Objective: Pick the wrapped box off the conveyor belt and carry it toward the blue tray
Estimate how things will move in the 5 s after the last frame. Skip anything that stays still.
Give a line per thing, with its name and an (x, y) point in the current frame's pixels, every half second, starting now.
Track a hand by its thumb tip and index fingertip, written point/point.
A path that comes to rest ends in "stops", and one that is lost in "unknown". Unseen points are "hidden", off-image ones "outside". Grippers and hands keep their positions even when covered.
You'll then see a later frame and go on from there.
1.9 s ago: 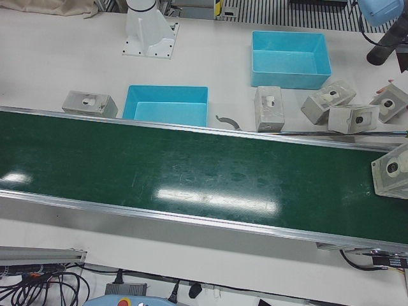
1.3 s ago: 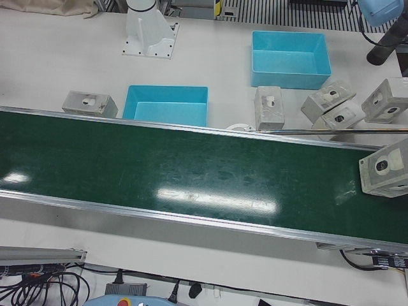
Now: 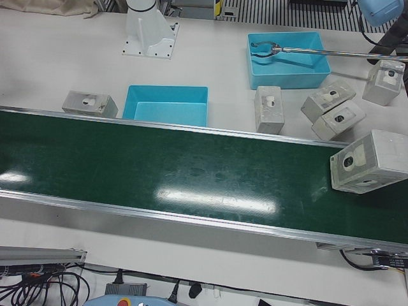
large wrapped white box: (370, 162) (358, 160) (347, 159) (333, 157) (320, 156) (307, 154) (295, 153) (283, 151) (270, 150) (257, 149) (244, 148)
blue plastic tray: (288, 60) (258, 63) (228, 66) (199, 69) (186, 70) (179, 69) stops
reacher tool with green handle: (360, 55) (335, 58) (310, 61) (289, 61) (298, 60) (316, 59) hidden hidden hidden hidden hidden
human hand: outside outside (404, 50)/(389, 59) (385, 49)/(355, 57) outside outside outside outside outside outside outside

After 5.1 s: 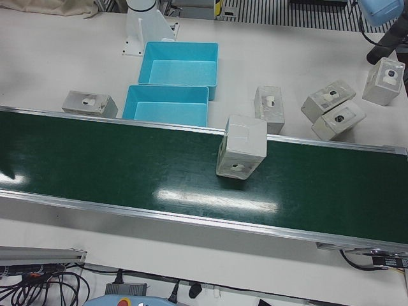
large wrapped white box: (242, 147) (230, 145) (217, 144) (205, 142) (192, 141) (179, 139) (166, 138) (154, 137) (142, 136) (130, 135) (119, 134)
reacher tool with green handle: hidden hidden hidden hidden hidden hidden hidden hidden hidden (400, 106) (377, 92)

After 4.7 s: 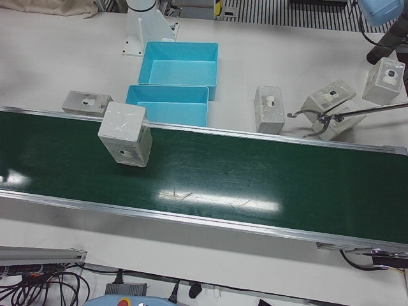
large wrapped white box: (126, 135) (114, 133) (102, 132) (91, 130) (80, 129) (69, 128) (58, 126) (46, 125) (37, 124) (29, 124) (27, 113)
reacher tool with green handle: (400, 106) (361, 83) (323, 59) (297, 45) (296, 46) stops
small wrapped white box: (328, 102) (328, 102) (328, 102) (328, 102) (328, 102) (328, 102) (328, 102) (328, 102) (342, 108) (363, 117) (375, 123)
small wrapped white box: (339, 120) (339, 120) (339, 120) (339, 120) (339, 120) (339, 120) (339, 120) (339, 120) (351, 126) (370, 135) (382, 140)
five-fingered robot hand: outside outside outside outside outside outside (28, 91)/(13, 139) (21, 90)/(4, 138) (22, 91)/(6, 140) (26, 94)/(14, 143) (27, 87)/(20, 133)
human hand: outside outside outside (373, 62)/(366, 52) (386, 99)/(379, 89) (400, 135)/(391, 127) (390, 138)/(381, 127) (356, 104)/(345, 88) (350, 101)/(338, 89) (358, 117)/(347, 112) (364, 126)/(353, 126)

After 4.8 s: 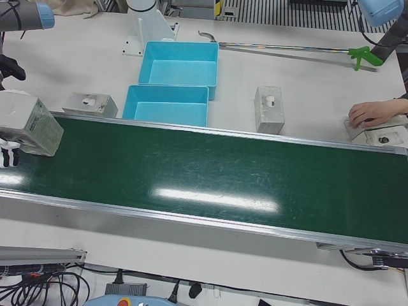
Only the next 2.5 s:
large wrapped white box: (24, 123) (31, 98) (37, 73) (59, 64) (92, 69) (126, 73)
five-fingered robot hand: (29, 95)/(19, 145) (23, 75)/(23, 116) (18, 55)/(26, 88) (36, 47)/(47, 76) (75, 49)/(82, 79) (113, 50)/(117, 81)

